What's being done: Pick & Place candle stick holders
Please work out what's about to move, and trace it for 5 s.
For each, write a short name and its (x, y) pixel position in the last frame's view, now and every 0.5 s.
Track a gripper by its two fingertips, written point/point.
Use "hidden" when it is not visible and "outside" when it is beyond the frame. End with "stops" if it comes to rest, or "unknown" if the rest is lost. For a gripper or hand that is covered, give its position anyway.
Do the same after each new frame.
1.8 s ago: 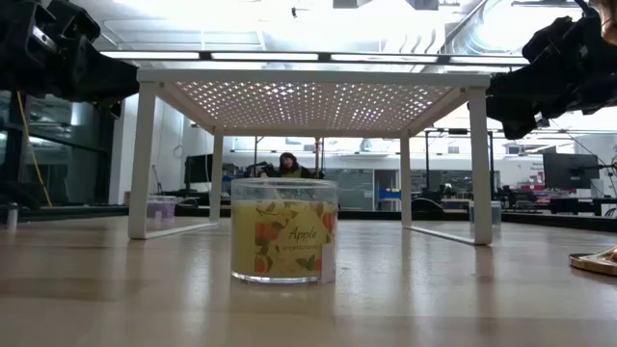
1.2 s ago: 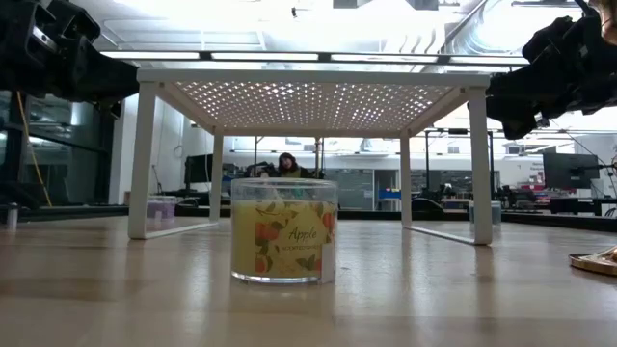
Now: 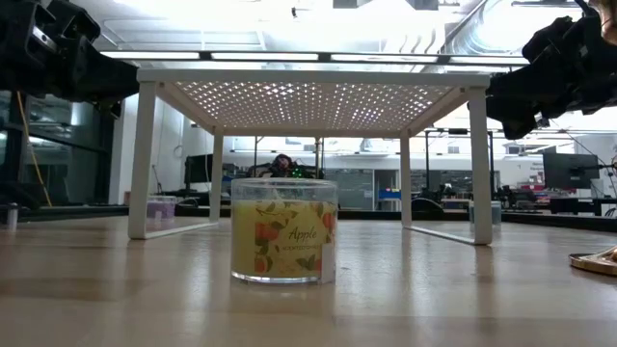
robot's left gripper: (153, 81)/(149, 76) (154, 80)/(149, 75) (162, 50)/(160, 44) (185, 21)/(186, 16) (219, 8)/(221, 3) (249, 62)/(257, 52) (288, 87)/(297, 80) (306, 102)/(316, 96) (298, 101)/(302, 91) (287, 110)/(284, 100) (290, 142)/(289, 138)

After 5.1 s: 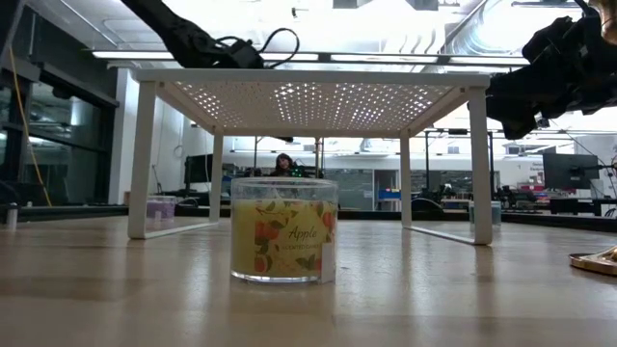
gold candlestick holder: (317, 173) (317, 173) (317, 173) (317, 173) (317, 173) (317, 173) (318, 166) (316, 118) (328, 84) (349, 59) (367, 41)
robot's left gripper: (296, 139)/(295, 135) (307, 134)/(308, 132) (319, 147)/(319, 143) (324, 141)/(325, 137) (328, 140)/(329, 138) (328, 141)/(328, 139) (328, 132)/(329, 130) (322, 89)/(323, 87) (324, 35)/(326, 30) outside (376, 6)/(379, 0)

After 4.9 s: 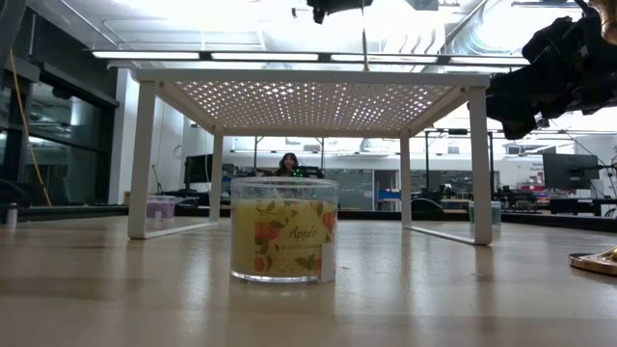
gold candlestick holder: (365, 40) (371, 45) (377, 55) (379, 60) stops
robot's left gripper: (373, 1)/outside (376, 20)/(380, 15) (388, 19)/(391, 14) (390, 30)/(393, 25) (389, 35)/(393, 28) (388, 35)/(393, 27) (382, 33)/(391, 17) (334, 42)/(334, 22) (277, 11)/outside (255, 9)/outside (252, 16)/outside
robot's right gripper: (478, 92)/(466, 107) (478, 92)/(466, 107) (478, 92)/(466, 107) (478, 92)/(466, 107) (478, 91)/(466, 107) (478, 92)/(466, 107) (478, 92)/(466, 107) (478, 92)/(466, 107) (477, 92)/(466, 107) (466, 100)/(462, 114) (461, 88)/(464, 105)

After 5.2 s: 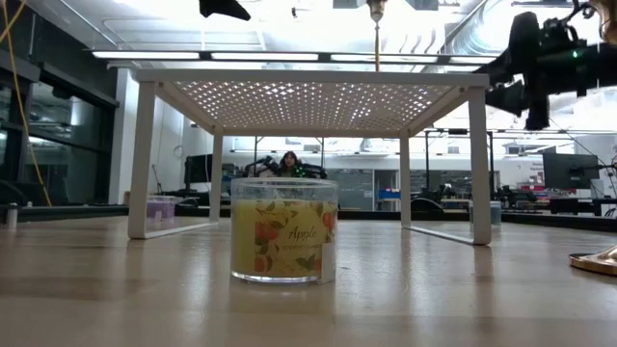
teal candle in glass jar: (485, 213) (485, 213) (485, 213) (485, 213) (485, 213) (485, 213) (485, 213) (485, 213) (491, 212) (498, 210) (495, 189)
robot's left gripper: (251, 18)/outside (255, 31)/(259, 5) (239, 16)/outside (232, 21)/outside (232, 21)/outside (232, 22)/outside (229, 26)/(230, 1) stops
robot's right gripper: (462, 80)/(468, 96) (484, 116)/(501, 123) (474, 148)/(492, 156) (484, 179)/(501, 182) (492, 192)/(498, 192) (493, 192)/(486, 189) (492, 202)/(484, 198) (497, 211)/(488, 207) (494, 208)/(492, 207) (496, 208)/(496, 208) (497, 175)/(497, 175)

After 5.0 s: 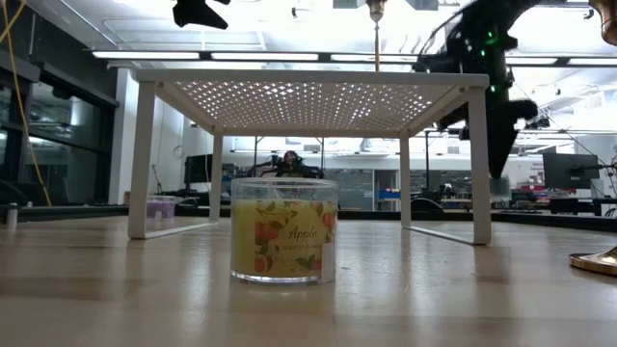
teal candle in glass jar: (495, 189) (520, 131) (562, 98) hidden hidden hidden hidden hidden hidden hidden hidden
robot's left gripper: (228, 27)/(230, 3) (228, 27)/(230, 3) (240, 25)/outside (251, 2)/outside outside outside outside outside outside outside outside
robot's right gripper: (497, 175)/(497, 175) (527, 115)/(527, 115) (577, 79)/(577, 79) (602, 29)/(602, 29) outside outside outside outside outside outside outside

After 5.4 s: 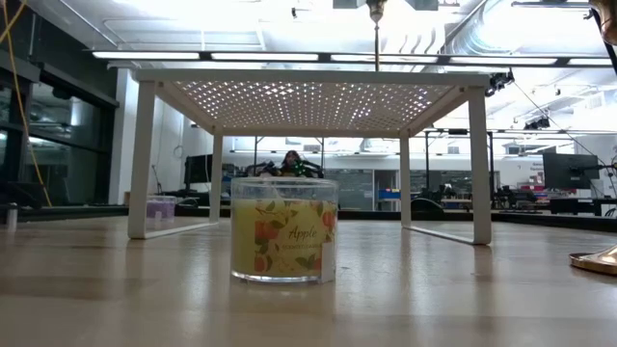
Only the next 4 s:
teal candle in glass jar: hidden (332, 2) (336, 1) (338, 0) hidden hidden hidden (320, 0) (325, 16)
robot's left gripper: outside outside outside outside outside outside outside outside (332, 23)/outside

